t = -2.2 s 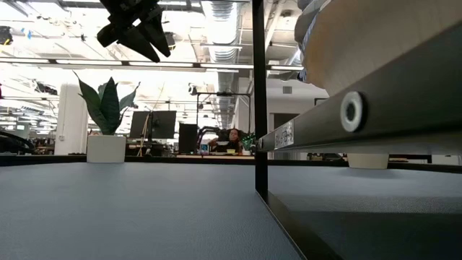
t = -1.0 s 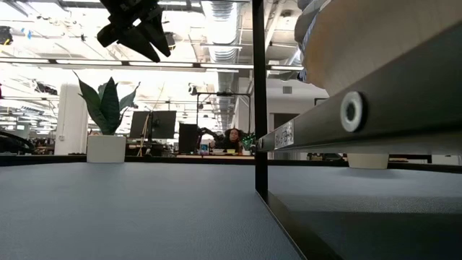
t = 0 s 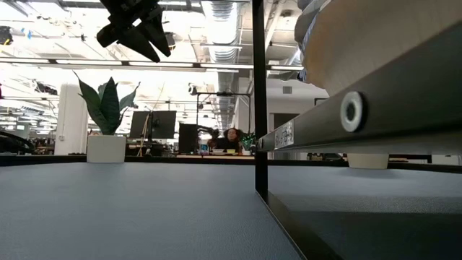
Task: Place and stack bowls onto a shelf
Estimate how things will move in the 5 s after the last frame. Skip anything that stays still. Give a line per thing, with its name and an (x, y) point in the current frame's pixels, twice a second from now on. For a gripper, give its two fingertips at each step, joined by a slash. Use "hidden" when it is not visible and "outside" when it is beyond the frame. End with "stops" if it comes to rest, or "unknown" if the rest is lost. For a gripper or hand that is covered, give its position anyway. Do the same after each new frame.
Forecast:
robot's left gripper: (161, 61)/(169, 56) (160, 61)/(169, 56) (166, 59)/(174, 54) outside outside outside outside (132, 2)/outside (125, 42)/(119, 27) (125, 75)/(121, 62) (123, 83)/(119, 72)
robot's right gripper: outside outside outside outside outside outside outside outside (375, 32)/(374, 34) (372, 53)/(371, 54) (363, 76)/(362, 77)

